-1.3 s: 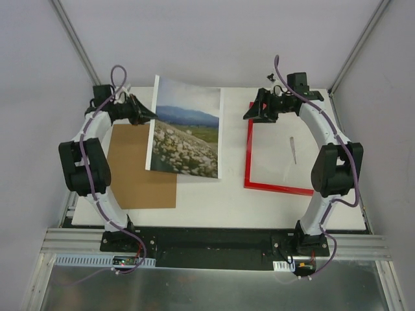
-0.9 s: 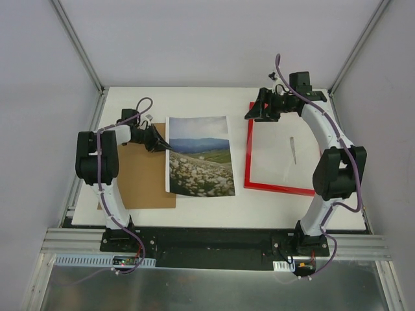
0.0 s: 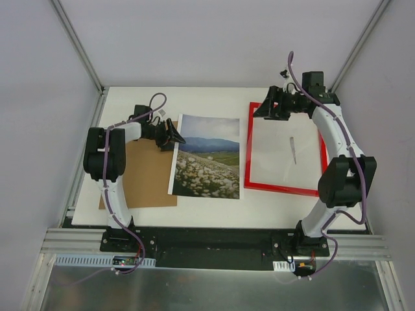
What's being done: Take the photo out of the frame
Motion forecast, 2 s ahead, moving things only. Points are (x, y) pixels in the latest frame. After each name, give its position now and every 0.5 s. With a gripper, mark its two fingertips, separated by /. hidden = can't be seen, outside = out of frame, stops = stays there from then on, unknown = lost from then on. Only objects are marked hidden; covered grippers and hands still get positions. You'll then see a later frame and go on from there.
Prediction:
left gripper: (186, 142)/(174, 149) (184, 142)/(170, 150) (178, 145)/(162, 150) (162, 143)/(143, 146) (133, 134)/(114, 143)
right gripper: (253, 116)/(265, 119) (258, 118)/(273, 120) (267, 125)/(286, 127) (281, 142)/(301, 144) (300, 166)/(318, 168)

